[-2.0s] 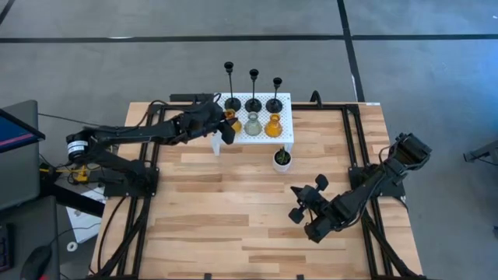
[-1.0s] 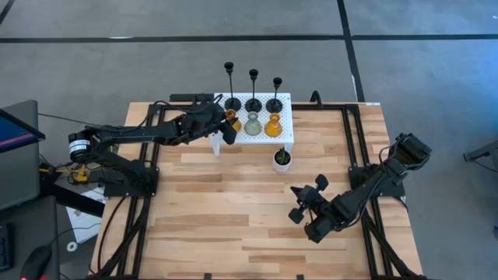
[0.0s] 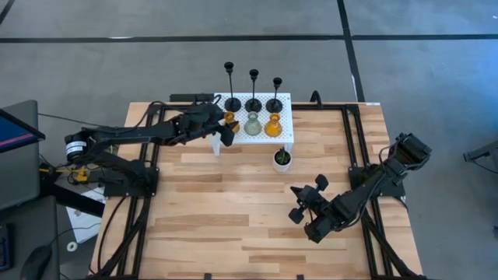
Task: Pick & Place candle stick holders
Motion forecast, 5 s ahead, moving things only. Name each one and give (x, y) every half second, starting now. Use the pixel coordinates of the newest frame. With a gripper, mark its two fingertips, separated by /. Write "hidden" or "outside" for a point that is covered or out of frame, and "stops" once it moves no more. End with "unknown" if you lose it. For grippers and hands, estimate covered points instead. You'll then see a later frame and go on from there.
robot's left gripper: (231, 114)/(238, 123) (229, 110)/(237, 120) (221, 117)/(226, 129) (216, 142)/(216, 142) (208, 161)/(208, 161) (203, 171)/(203, 171) (201, 170)/(201, 170) (202, 164)/(202, 164) (205, 165)/(205, 166) (207, 169)/(207, 169) (207, 170)/(207, 171)
robot's right gripper: (291, 188)/(291, 188) (291, 188)/(291, 188) (291, 190)/(291, 190) (289, 192)/(289, 192) (294, 186)/(294, 186) (298, 176)/(298, 176) (321, 162)/(321, 162) (332, 162)/(332, 162) (325, 170)/(325, 170) (320, 173)/(320, 173) (320, 174)/(320, 174)

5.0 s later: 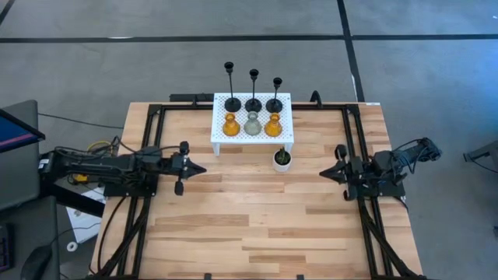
robot's left gripper: (207, 170)/(207, 171) (207, 170)/(207, 171) (206, 169)/(206, 170) (200, 164)/(199, 165) (195, 162)/(195, 162) (199, 166)/(199, 167) (198, 166)/(198, 166) (198, 166)/(198, 166) (198, 166)/(198, 166) (200, 171)/(200, 171) (200, 171)/(200, 171)
robot's right gripper: (320, 174)/(320, 174) (320, 174)/(320, 174) (320, 174)/(320, 174) (320, 174)/(320, 174) (320, 174)/(320, 174) (320, 174)/(320, 174) (320, 174)/(320, 174) (321, 149)/(321, 149) stops

